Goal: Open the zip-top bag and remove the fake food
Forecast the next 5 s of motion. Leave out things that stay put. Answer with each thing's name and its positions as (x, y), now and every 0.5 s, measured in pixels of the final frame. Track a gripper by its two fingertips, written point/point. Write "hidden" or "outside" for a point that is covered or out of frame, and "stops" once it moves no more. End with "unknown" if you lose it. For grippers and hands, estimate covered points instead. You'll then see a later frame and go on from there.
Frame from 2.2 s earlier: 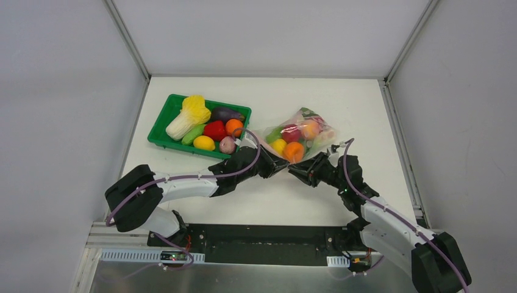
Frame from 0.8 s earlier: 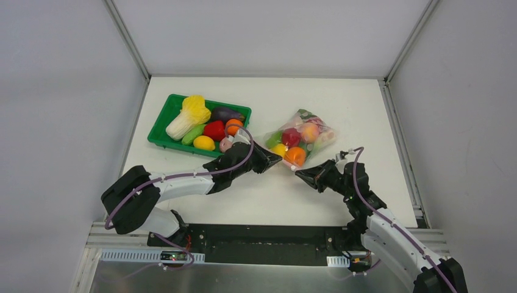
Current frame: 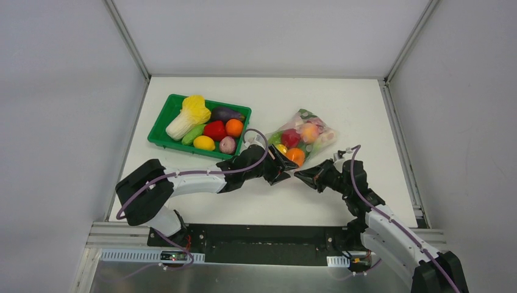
fake orange fruit: (295, 157) (296, 156) (292, 155) (287, 154) (290, 154) (292, 152) (294, 152) (298, 152) (302, 151) (307, 151) (313, 153)
robot's left gripper: (290, 174)/(297, 166) (297, 167)/(297, 166) (286, 164)/(287, 164) (277, 163)/(278, 162) (284, 163)/(284, 163) (286, 163)/(286, 162) (286, 160)/(287, 160) (276, 157)/(276, 156) (257, 151)/(258, 150) (250, 155)/(254, 151) (255, 160)/(267, 155)
robot's right gripper: (295, 173)/(295, 173) (296, 172)/(296, 172) (301, 173)/(301, 173) (302, 171)/(302, 172) (287, 167)/(289, 172) (284, 166)/(285, 168) (290, 165)/(290, 165) (302, 167)/(302, 167) (312, 165)/(312, 165) (323, 160)/(323, 160) (333, 152)/(341, 162)

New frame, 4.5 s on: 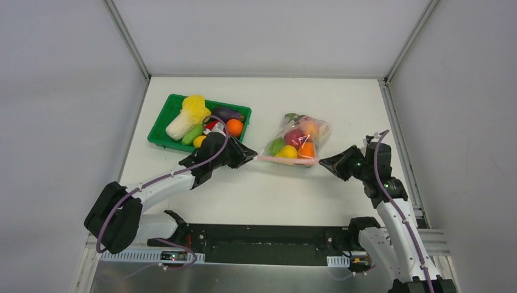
clear zip-top bag of fake food: (297, 142) (300, 143) (303, 145) (304, 146) (306, 146) (311, 145) stops
fake orange fruit: (306, 151) (313, 153) (319, 155) (322, 155) (326, 155) (331, 154) (333, 154) (333, 154) (334, 154) stops
robot's left gripper: (251, 154)/(254, 152) (254, 159)/(265, 154) (268, 172)/(275, 169) (272, 173)/(278, 170) (278, 171)/(278, 171) (291, 172)/(291, 172) (293, 170)/(293, 170) (293, 170)/(293, 170) (290, 171)/(290, 171) (288, 170)/(292, 165) (295, 173)/(299, 169)
robot's right gripper: (322, 161)/(322, 161) (333, 153)/(340, 161) (324, 158)/(333, 170) (317, 165)/(325, 176) (307, 172)/(313, 183) (295, 174)/(299, 182) (295, 173)/(297, 178) (297, 171)/(297, 174) (303, 173)/(303, 174) stops

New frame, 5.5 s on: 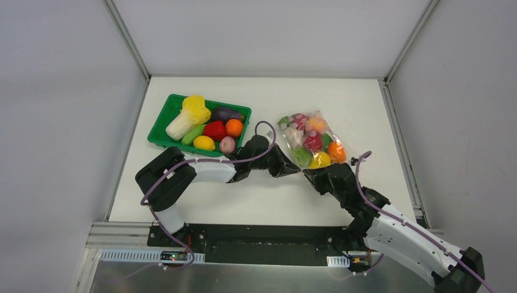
fake orange fruit: (337, 152) (336, 153) (338, 153) (340, 153) (338, 153) (336, 154) (335, 154) (334, 154) (331, 155) (327, 155) (322, 153)
robot's left gripper: (300, 170)/(300, 170) (298, 169)/(298, 169) (285, 163)/(285, 163) (288, 162)/(295, 157) (297, 164)/(309, 164) (298, 171)/(308, 174) (296, 165)/(305, 169) (305, 167)/(306, 167) (297, 161)/(298, 161) (292, 153)/(292, 153) (278, 146)/(278, 146)
robot's right gripper: (305, 171)/(305, 172) (312, 171)/(312, 172) (321, 170)/(321, 171) (323, 169)/(324, 170) (320, 168)/(320, 169) (317, 168)/(317, 169) (315, 168)/(316, 169) (315, 169)/(315, 169) (321, 167)/(322, 168) (333, 167)/(333, 168) (341, 165)/(341, 166)

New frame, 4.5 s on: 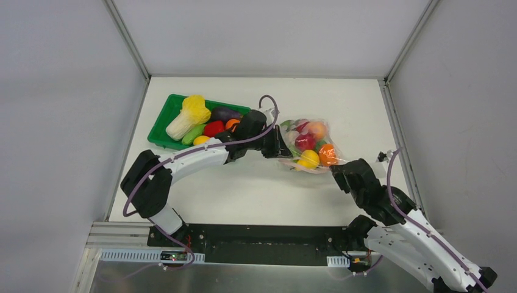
clear zip-top bag of fake food: (308, 146) (305, 146) (296, 146) (295, 146) (296, 146) (296, 146) (285, 146) stops
fake orange fruit: (327, 155) (321, 153) (303, 161) (303, 164) (303, 167) (302, 166) (291, 161) (284, 161) stops
robot's left gripper: (291, 153)/(291, 153) (278, 146)/(278, 146) (273, 138)/(273, 138) (273, 139)/(273, 139) (276, 141)/(276, 141) (273, 139)/(275, 138) (237, 129)/(252, 127) (244, 155)/(254, 153) (266, 159)/(273, 157) (273, 162)/(284, 158) (271, 163)/(285, 160)
robot's right gripper: (333, 167)/(334, 168) (341, 165)/(341, 166) (336, 150)/(354, 160) (296, 153)/(316, 149) (281, 157)/(296, 151) (293, 152)/(293, 152) (282, 140)/(282, 140) (270, 139)/(270, 139) (275, 142)/(275, 142) stops

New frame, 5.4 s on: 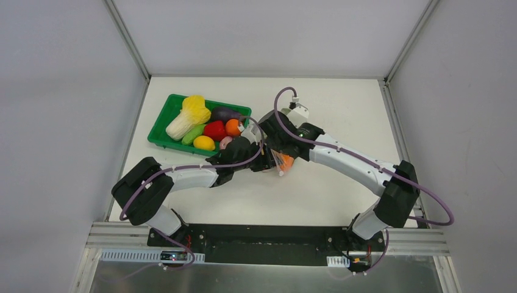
fake orange fruit: (284, 161) (284, 161) (284, 161) (285, 161) (287, 161) (289, 161) (291, 157) (288, 160) (285, 163) (281, 168) (280, 171)
robot's left gripper: (273, 163)/(282, 161) (269, 163)/(281, 160) (279, 158)/(280, 158) (275, 156)/(281, 155) (273, 163)/(286, 160) (277, 164)/(288, 161) (277, 159)/(288, 156) (276, 158)/(288, 155) (277, 159)/(291, 156) (272, 166)/(287, 163) (276, 169)/(288, 167)
robot's right gripper: (271, 140)/(271, 140) (270, 140)/(270, 140) (270, 144)/(270, 144) (273, 143)/(273, 143) (273, 142)/(273, 142) (275, 144)/(275, 144) (279, 136)/(293, 144) (301, 140)/(311, 148) (290, 151)/(297, 157) (288, 155)/(295, 161) (292, 162)/(297, 167)

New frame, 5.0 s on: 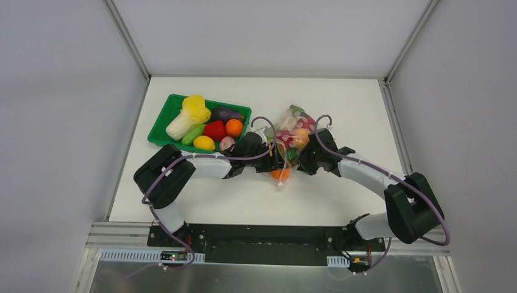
fake orange fruit: (280, 172) (272, 173) (243, 164) (201, 134) (173, 102) (170, 99) (173, 105) stops
robot's left gripper: (277, 168)/(287, 167) (269, 169)/(281, 169) (246, 167)/(259, 169) (193, 130)/(208, 127) (167, 97)/(181, 97) (164, 94)/(178, 94) (161, 103)/(181, 101) (160, 103)/(182, 98) (182, 128)/(203, 121) (212, 165)/(231, 160) (240, 172)/(258, 168)
robot's right gripper: (292, 162)/(297, 167) (294, 162)/(300, 167) (302, 160)/(310, 167) (307, 150)/(321, 159) (309, 147)/(327, 154) (308, 148)/(326, 155) (312, 147)/(329, 155) (313, 150)/(332, 156) (294, 162)/(314, 161) (282, 175)/(301, 170) (286, 172)/(298, 169)

